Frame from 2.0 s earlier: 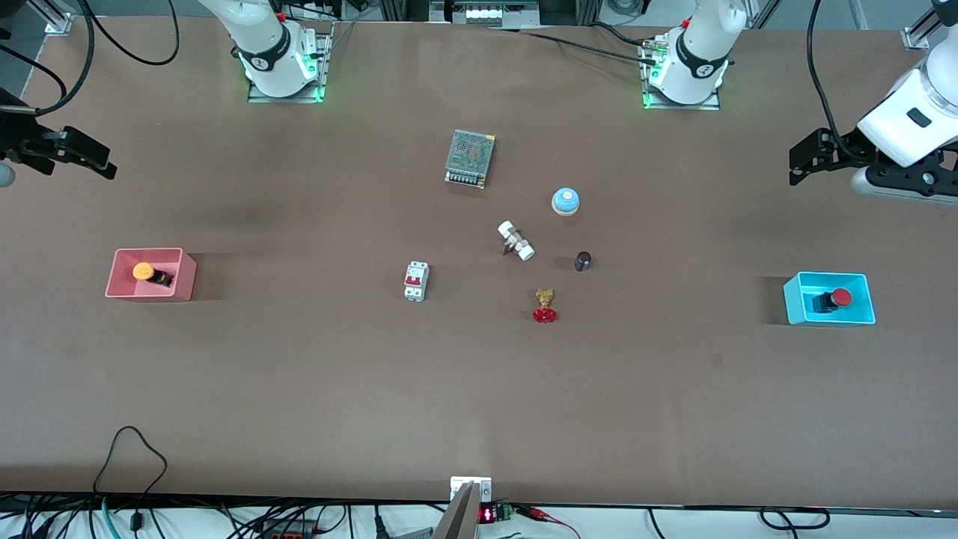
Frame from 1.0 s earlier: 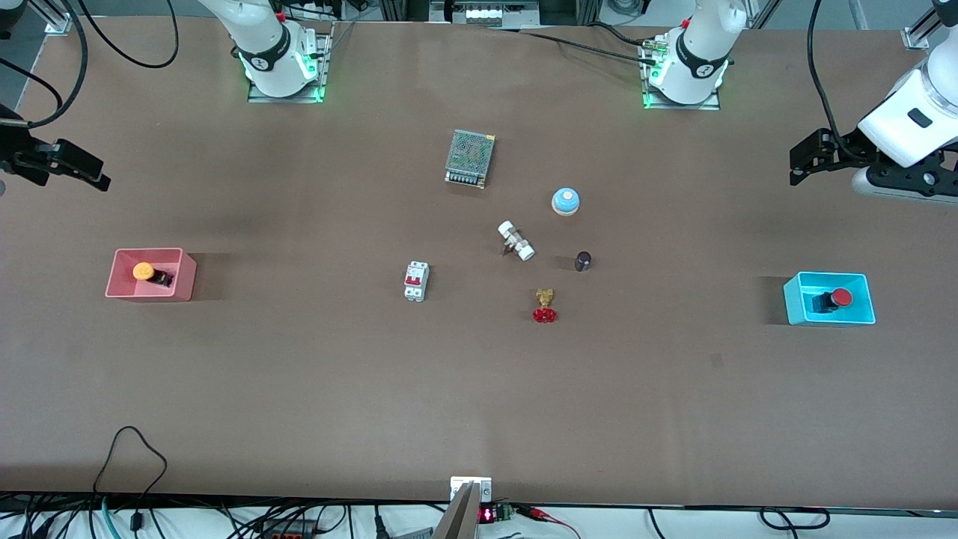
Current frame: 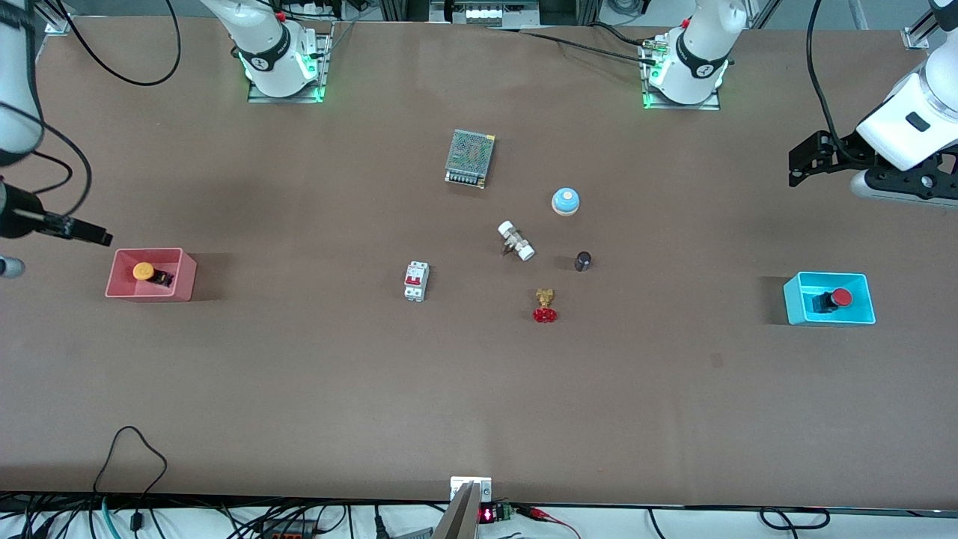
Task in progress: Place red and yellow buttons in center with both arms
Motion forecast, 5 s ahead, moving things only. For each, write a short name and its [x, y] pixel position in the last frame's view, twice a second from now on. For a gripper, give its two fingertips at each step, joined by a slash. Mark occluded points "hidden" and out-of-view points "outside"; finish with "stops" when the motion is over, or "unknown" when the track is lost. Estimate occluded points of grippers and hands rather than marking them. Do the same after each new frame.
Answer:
yellow push button: [151, 274] [151, 274] [151, 274] [151, 274] [151, 274] [151, 274] [151, 274] [151, 274] [151, 274] [113, 274] [177, 284]
robot's left gripper: [793, 182]/[856, 189] [798, 193]/[860, 199] [828, 211]/[888, 212] [841, 254]/[897, 253] [842, 286]/[891, 288] [831, 296]/[876, 300] [818, 301]/[856, 304] [819, 298]/[851, 301] [819, 299]/[844, 301] stops
robot's right gripper: [61, 231]/[108, 241] [92, 265]/[134, 270] [102, 270]/[144, 274] [113, 275]/[154, 277] [122, 276]/[160, 277] [125, 274]/[162, 276] [132, 274]/[163, 275] [136, 274]/[160, 275] [140, 273]/[158, 272] [99, 273]/[119, 272] [163, 281]/[184, 279]

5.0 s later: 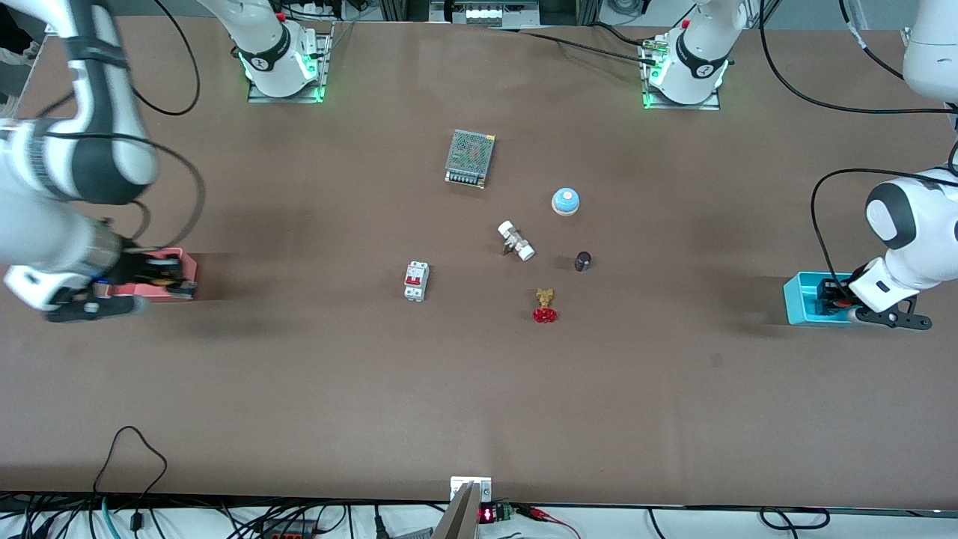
yellow push button: [177, 284] [261, 278] [299, 281] [328, 289] [333, 293] stops
red push button: [834, 299] [861, 288] [849, 281] [777, 290] [715, 295] [662, 299] hidden hidden hidden hidden [612, 301]
robot's left gripper: [825, 302]/[841, 305] [848, 289]/[865, 292] [845, 280]/[863, 285] [758, 290]/[776, 294] [683, 293]/[699, 294] [655, 301]/[671, 301] [625, 304]/[640, 303] [601, 299]/[616, 298] [598, 301]/[619, 300] [591, 302]/[630, 299] [621, 291]/[667, 288]
robot's right gripper: [163, 281]/[184, 279] [255, 277]/[274, 277] [291, 279]/[308, 283] [315, 287]/[331, 293] [324, 293]/[340, 298] [313, 296]/[348, 307] [278, 287]/[320, 301] [198, 257]/[245, 268] [123, 239]/[176, 248] [10, 209]/[69, 213] [42, 197]/[97, 200]

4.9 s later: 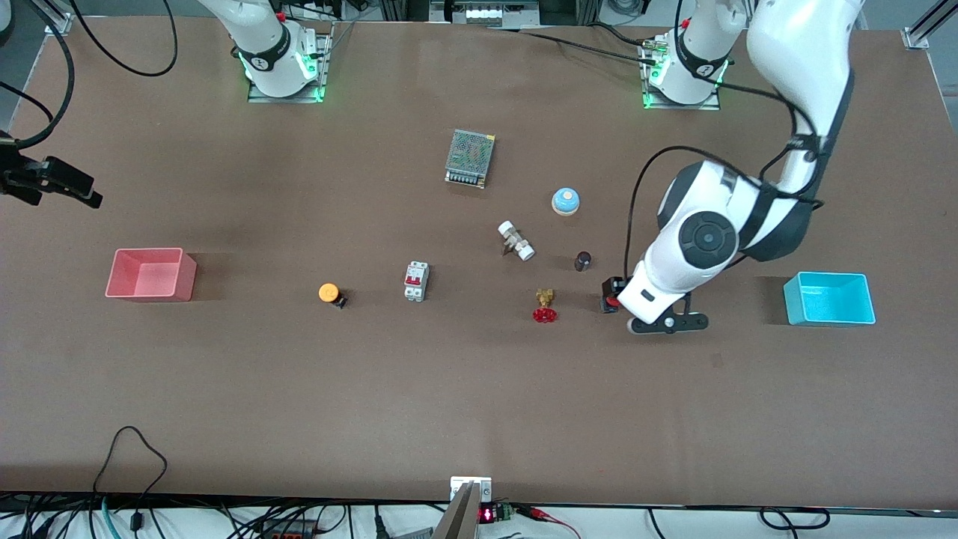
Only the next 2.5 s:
robot's left gripper: [615, 294]/[659, 291] [677, 263]/[729, 261] [757, 219]/[818, 219] [808, 204]/[870, 206] [797, 178]/[859, 180] [799, 184]/[861, 189]
robot's right gripper: [40, 200]/[96, 203] [39, 187]/[95, 191] [39, 184]/[94, 188] [41, 184]/[97, 188] [40, 175]/[97, 178] [39, 173]/[97, 176]

